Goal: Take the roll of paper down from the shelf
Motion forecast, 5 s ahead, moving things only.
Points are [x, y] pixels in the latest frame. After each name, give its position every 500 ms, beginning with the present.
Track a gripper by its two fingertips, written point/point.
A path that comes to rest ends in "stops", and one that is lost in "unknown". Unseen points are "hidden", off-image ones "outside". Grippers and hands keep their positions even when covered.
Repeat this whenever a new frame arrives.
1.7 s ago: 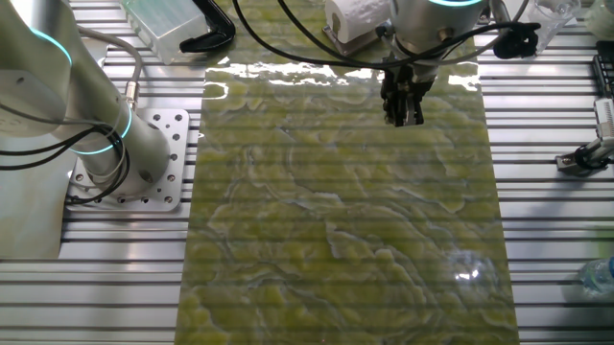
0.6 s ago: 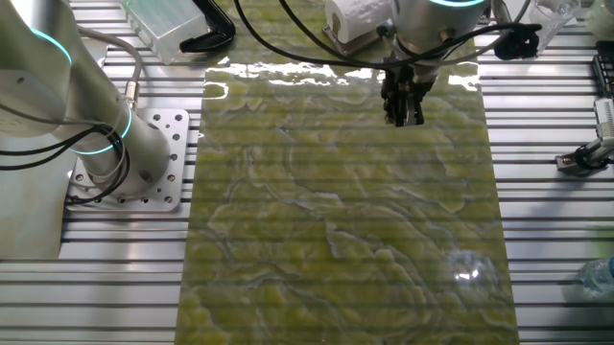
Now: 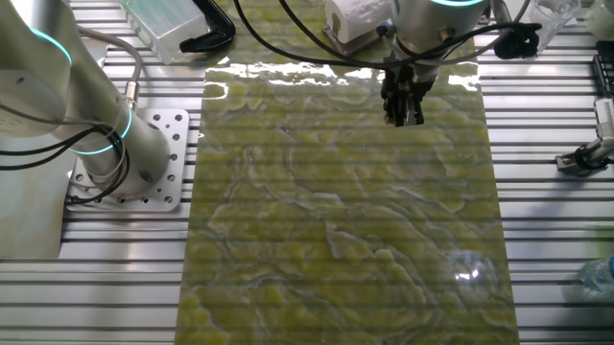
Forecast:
gripper: [390, 121]/[390, 121] [390, 121]/[390, 121] [390, 121]/[390, 121] [390, 112]/[390, 112] [394, 88]/[394, 88] [399, 65]/[399, 65] [405, 57]/[405, 57] [405, 58]/[405, 58] [406, 58]/[406, 58] [405, 58]/[405, 58] [400, 49]/[401, 49]

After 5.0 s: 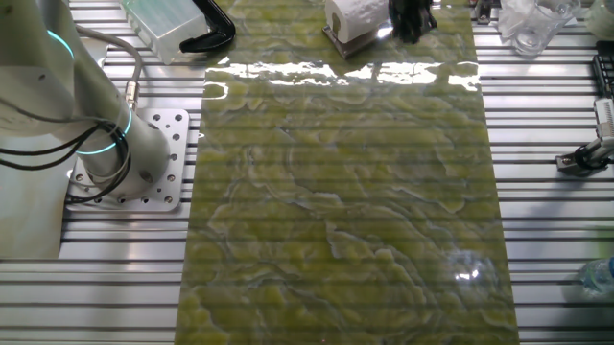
gripper: [397, 40]/[399, 44] [371, 15]/[378, 31] [364, 1]/[374, 24] [363, 1]/[374, 24] [362, 2]/[373, 25] outside outside outside/[360, 4] outside/[373, 6] outside/[369, 11] outside/[366, 14]

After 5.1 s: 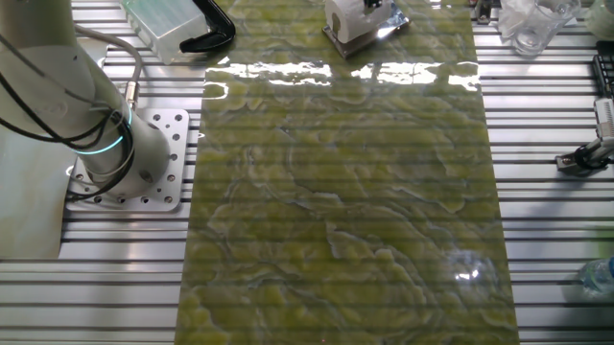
white paper roll: [360, 13] [360, 13] [360, 13] [360, 13] [360, 13] [360, 13] [360, 13] [363, 13] [368, 9] [376, 5] [380, 2]
gripper: outside/[366, 15] outside/[363, 19] outside/[357, 25] outside/[360, 24] outside/[361, 26] outside/[361, 27] [344, 0]/[361, 25] [350, 2]/[363, 22] outside/[369, 18] outside/[375, 11] outside/[380, 5]

